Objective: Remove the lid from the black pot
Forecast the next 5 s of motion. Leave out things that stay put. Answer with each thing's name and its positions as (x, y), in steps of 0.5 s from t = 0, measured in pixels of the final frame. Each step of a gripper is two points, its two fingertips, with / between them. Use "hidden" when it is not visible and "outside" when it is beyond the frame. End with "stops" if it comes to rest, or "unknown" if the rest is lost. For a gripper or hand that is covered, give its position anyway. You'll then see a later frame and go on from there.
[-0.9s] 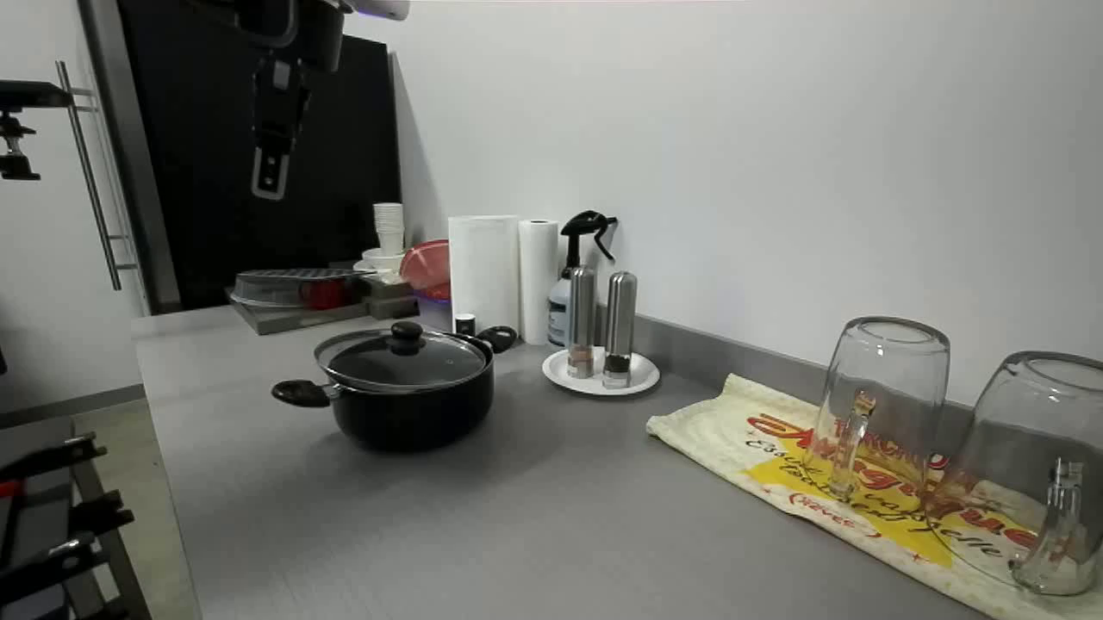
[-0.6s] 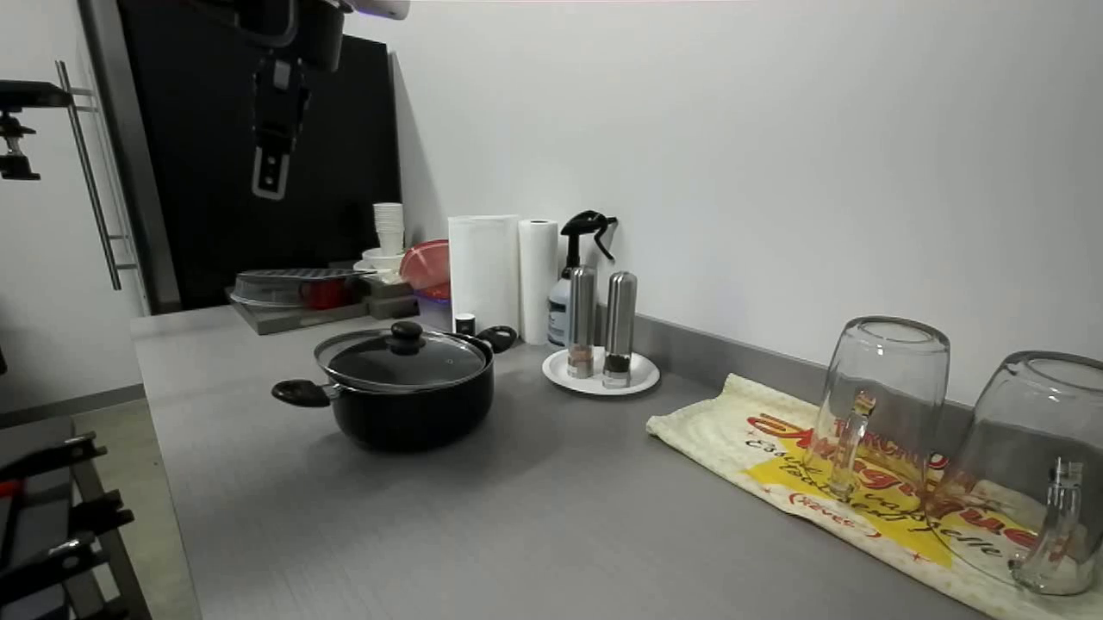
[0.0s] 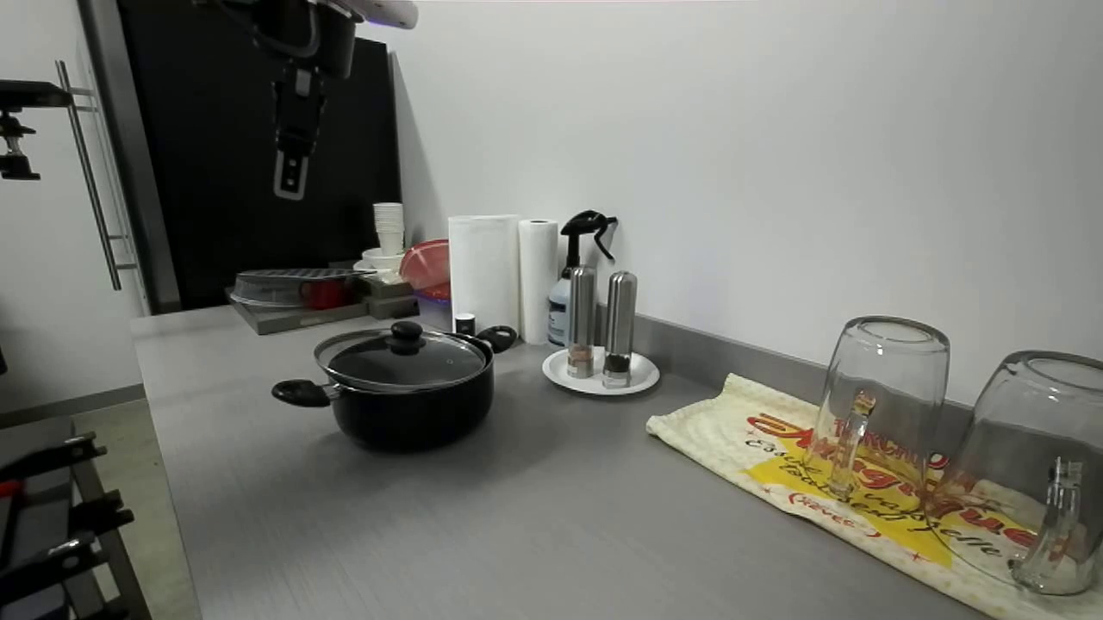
gripper: (288, 197)/(288, 188) (383, 215)/(371, 204) (442, 253)/(431, 237) (433, 289)/(424, 271) (414, 302)/(407, 285) (403, 323)/(397, 306) (402, 327)/(396, 310) (403, 331)/(397, 316) (408, 338)/(402, 323) stops

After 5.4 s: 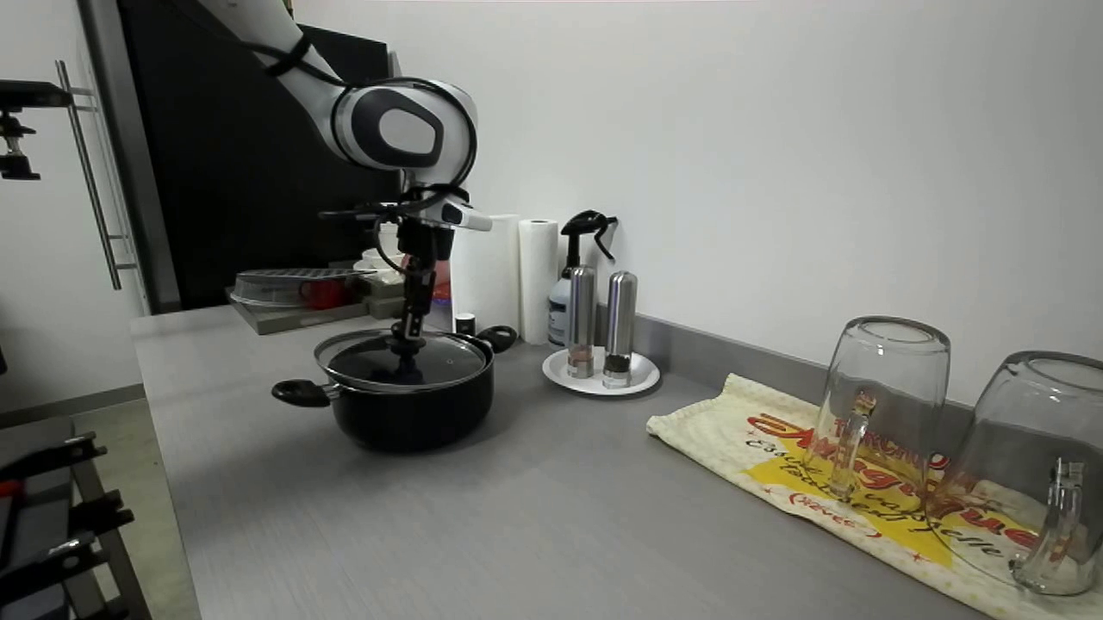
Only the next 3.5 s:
glass lid with black knob: (403, 355) (407, 351) (410, 347) (406, 319) (371, 301) (339, 308) (322, 333) (314, 346)
gripper: (413, 340)/(408, 326) (412, 341)/(409, 333) (418, 333)/(416, 325) (424, 303)/(420, 296) (381, 283)/(374, 278) (335, 284)/(327, 280) (325, 302)/(318, 296) (326, 347)/(319, 341)

